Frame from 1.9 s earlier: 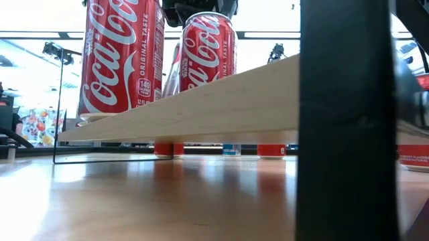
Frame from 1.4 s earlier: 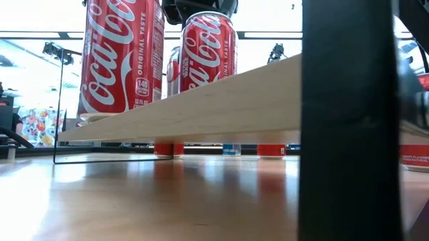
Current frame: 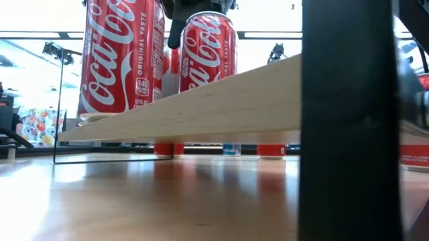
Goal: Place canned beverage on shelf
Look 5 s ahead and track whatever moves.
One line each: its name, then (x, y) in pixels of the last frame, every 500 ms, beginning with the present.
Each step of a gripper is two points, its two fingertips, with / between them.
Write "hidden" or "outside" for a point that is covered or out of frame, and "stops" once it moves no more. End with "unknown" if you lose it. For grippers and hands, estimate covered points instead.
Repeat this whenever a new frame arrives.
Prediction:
red Coca-Cola Zero Sugar can: (271, 133) (271, 133) (271, 133) (271, 133) (271, 133) (271, 133) (272, 133) (273, 133) (274, 133) (276, 132) (276, 110)
robot's left gripper: outside outside outside outside outside outside (133, 1)/outside outside stops
robot's right gripper: (170, 37)/(185, 70) (168, 35)/(185, 69) (181, 21)/(197, 50) (211, 57)/(222, 68) (224, 90)/(234, 95) (241, 92)/(250, 89) (251, 96)/(260, 95) (257, 104)/(269, 103) (267, 124)/(280, 123) (272, 126)/(282, 125) (269, 107)/(282, 109)

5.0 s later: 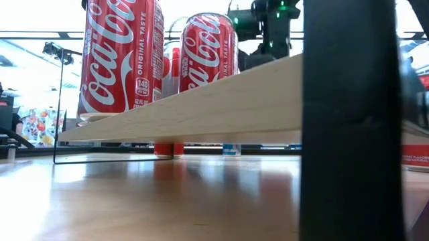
red Coca-Cola Zero Sugar can: (276, 110) (284, 70) (299, 50) (268, 34) (237, 19) (227, 14) (249, 24) (259, 28) stops
robot's right gripper: (269, 107)/(282, 109) (274, 63)/(293, 75) (290, 21)/(316, 50) outside/(296, 13) outside outside/(283, 24) outside/(287, 29) outside/(282, 27) outside/(277, 29) outside outside

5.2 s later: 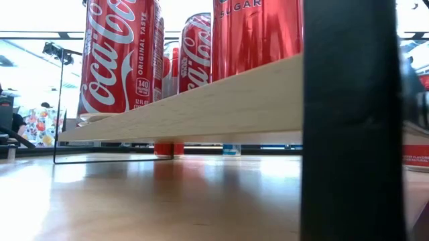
red Coca-Cola Zero Sugar can: (258, 28) (258, 28) (258, 28) (258, 28) (258, 28) (258, 28) (258, 28) (245, 29) (222, 31) (203, 32) (197, 32)
robot's right gripper: outside/(289, 4) outside/(299, 17) outside/(292, 19) outside/(285, 6) outside (353, 13)/(336, 40) (332, 18)/(330, 51) (313, 22)/(317, 60) (280, 12)/(295, 57) outside/(281, 53) outside/(323, 40)

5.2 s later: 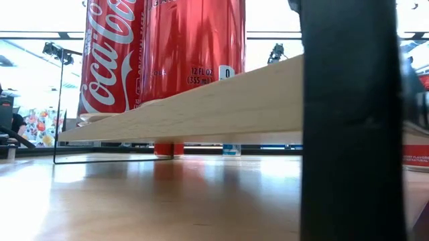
red Star Wars Coca-Cola can: hidden hidden hidden hidden hidden hidden hidden hidden (274, 43) (302, 31) (305, 29)
robot's right gripper: outside/(312, 38) outside/(243, 4) outside/(220, 15) outside/(201, 24) (180, 16)/(210, 38) (187, 44)/(219, 65) (195, 51)/(220, 68) (229, 43)/(243, 64) (262, 21)/(265, 54) outside/(286, 42) outside/(286, 42)

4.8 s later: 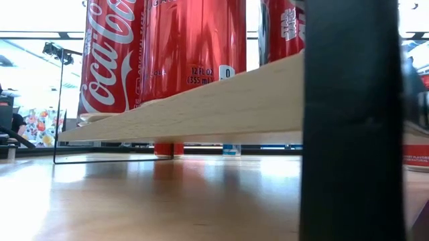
red Coca-Cola Zero Sugar can: (194, 32) (194, 32) (192, 32) (188, 32) (188, 33) (188, 36) (191, 42) (198, 48) (202, 50) (209, 53) (217, 56)
robot's right gripper: outside/(291, 47) outside/(279, 35) outside/(248, 19) outside outside outside outside/(200, 10) outside/(207, 21) outside/(213, 26) (218, 7)/(209, 31) (228, 20)/(219, 40)

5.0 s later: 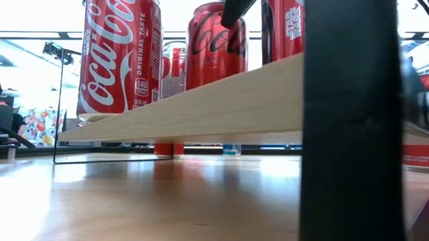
red Coca-Cola Zero Sugar can: (217, 56) (222, 56) (219, 46) (214, 30) (215, 30) (217, 30) (219, 30) (220, 28) (221, 27) stops
robot's right gripper: (228, 20)/(219, 40) (230, 14)/(226, 38) outside/(223, 33) outside/(214, 5) outside outside outside outside outside outside outside

